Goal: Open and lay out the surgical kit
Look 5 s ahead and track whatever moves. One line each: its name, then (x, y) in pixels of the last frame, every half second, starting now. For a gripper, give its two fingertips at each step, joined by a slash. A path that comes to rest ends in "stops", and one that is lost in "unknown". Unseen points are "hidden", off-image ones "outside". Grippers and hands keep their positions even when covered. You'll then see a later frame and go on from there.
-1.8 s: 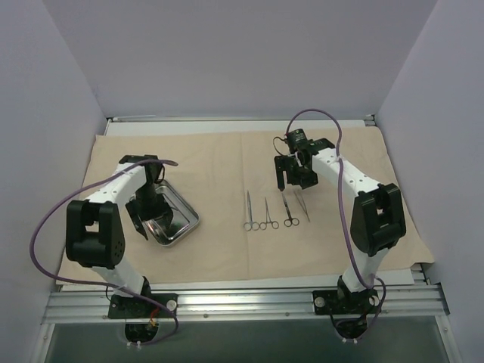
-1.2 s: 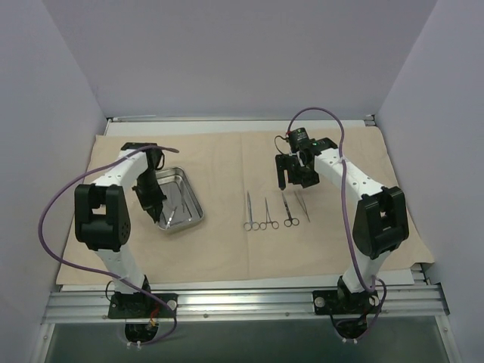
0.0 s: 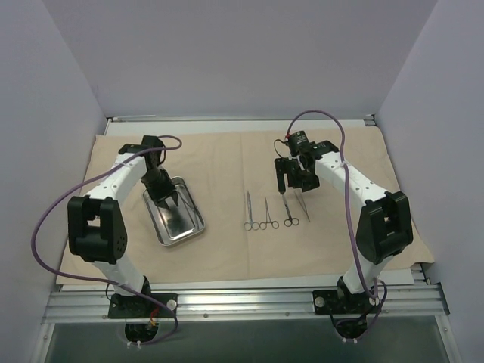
short steel tweezers: (189, 213) (191, 214) (192, 215) (194, 210) (195, 206) (206, 203) (214, 200) (281, 196) (313, 198) (315, 201) (312, 205)
robot's left gripper: (170, 210)/(178, 206) (188, 216)/(197, 210) (195, 218)/(198, 216) (187, 218)/(187, 218) (195, 198)/(196, 198) (203, 196)/(203, 196) (202, 195)/(208, 190) (173, 198)/(192, 185) (172, 206)/(191, 196) (173, 206)/(190, 197) (176, 209)/(186, 203)
robot's right gripper: (283, 192)/(301, 190) (286, 191)/(306, 189) (287, 192)/(306, 191) (272, 185)/(292, 182) (214, 185)/(228, 184) (204, 194)/(214, 193) (205, 204)/(205, 203) (277, 196)/(277, 196) (315, 202)/(315, 202) (314, 208)/(315, 208) (307, 211)/(317, 210)

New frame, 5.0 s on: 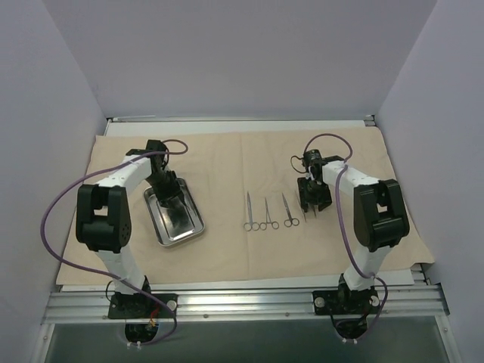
short steel tweezers: (187, 206) (187, 206) (187, 206) (186, 204) (186, 192) (207, 184) (219, 184) (220, 186) (222, 187) (223, 186) (262, 189)
robot's left gripper: (176, 209)/(186, 204) (180, 209)/(188, 205) (184, 206)/(190, 203) (188, 205)/(189, 204) (183, 193)/(184, 193) (215, 189)/(215, 189) (221, 190)/(221, 190) (222, 191)/(223, 191) (223, 192)/(223, 191) (223, 192)/(224, 192) (195, 194)/(207, 186)
robot's right gripper: (307, 211)/(317, 210) (303, 193)/(322, 194) (305, 188)/(324, 189) (306, 189)/(325, 190) (272, 176)/(289, 175) (223, 177)/(234, 179) (217, 178)/(227, 179) (218, 173)/(227, 174) (215, 175)/(223, 176) (217, 180)/(218, 180) (252, 176)/(252, 176)

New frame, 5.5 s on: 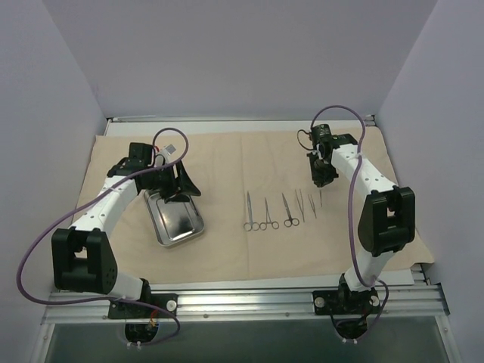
short steel tweezers: (321, 194) (321, 201) stops
robot's left gripper: (190, 199)/(201, 193) (181, 204)/(190, 197) (179, 203)/(186, 198) (177, 205)/(184, 200) (176, 207)/(182, 203) (157, 199)/(169, 193) (167, 209)/(175, 204) (169, 214)/(177, 209) (171, 214)/(178, 210) (175, 201)/(178, 200) (179, 196)/(180, 196)
robot's right gripper: (320, 185)/(320, 185) (319, 194)/(319, 194) (316, 198)/(318, 198) (313, 197)/(319, 196) (312, 169)/(321, 170) (218, 175)/(229, 174) (191, 203)/(199, 202) (189, 202)/(195, 201) (194, 202)/(194, 201) (199, 202)/(200, 202) (195, 203)/(196, 203)

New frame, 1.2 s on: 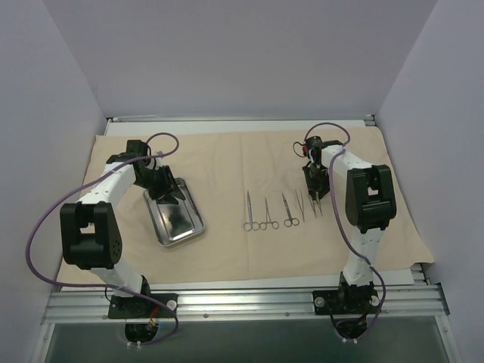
robot's left gripper: (178, 203)/(185, 198) (175, 207)/(182, 202) (167, 205)/(177, 199) (164, 207)/(173, 202) (169, 213)/(177, 208) (170, 216)/(178, 211) (174, 207)/(177, 205) (175, 200)/(178, 199) (184, 190)/(184, 190) (188, 193)/(188, 193) (183, 199)/(183, 199)
robot's right gripper: (315, 198)/(319, 198) (312, 187)/(320, 187) (282, 160)/(294, 160) (203, 192)/(213, 191) (188, 205)/(195, 204) (192, 203)/(197, 202) stops

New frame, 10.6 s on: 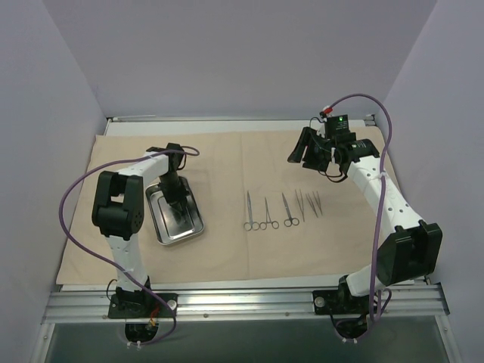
steel scalpel handle: (188, 213) (186, 213) (185, 212) (185, 210) (185, 209) (186, 213) (186, 213) (186, 213) (186, 212) (188, 203) (194, 179)
robot's left gripper: (182, 214)/(184, 213) (179, 209)/(180, 208) (180, 209)/(181, 209) (182, 208)/(182, 208) (178, 209)/(185, 206) (180, 223)/(187, 221) (177, 225)/(184, 223) (178, 226)/(184, 225) (182, 225)/(182, 225) (183, 207)/(183, 207) (199, 200)/(199, 200)
robot's right gripper: (291, 159)/(302, 164) (285, 161)/(296, 165) (272, 164)/(283, 167) (259, 168)/(270, 170) (247, 169)/(258, 171) (247, 172)/(258, 173) (248, 172)/(259, 174) (248, 172)/(259, 174) (248, 172)/(259, 174) (240, 168)/(251, 171) (206, 168)/(216, 172)

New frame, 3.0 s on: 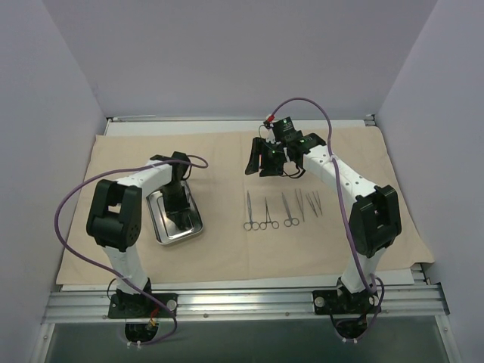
steel scalpel handle: (186, 213) (186, 213) (186, 212) (187, 206) (193, 179) (213, 177) (252, 175) (308, 185) (329, 196) (329, 201) (327, 205)
robot's left gripper: (177, 224)/(184, 223) (178, 225)/(184, 224) (181, 226)/(183, 225) (182, 214)/(182, 214) (198, 200)/(198, 200) (204, 198)/(204, 198) (195, 198)/(207, 193) (179, 210)/(189, 204) stops
robot's right gripper: (248, 172)/(259, 174) (248, 172)/(259, 174) (248, 172)/(259, 174) (243, 170)/(254, 172) (210, 166)/(220, 170) (196, 178)/(203, 180) (222, 175)/(223, 175) (318, 181)/(318, 180) (328, 195)/(328, 195) (325, 203)/(325, 203) (324, 203)/(327, 203)

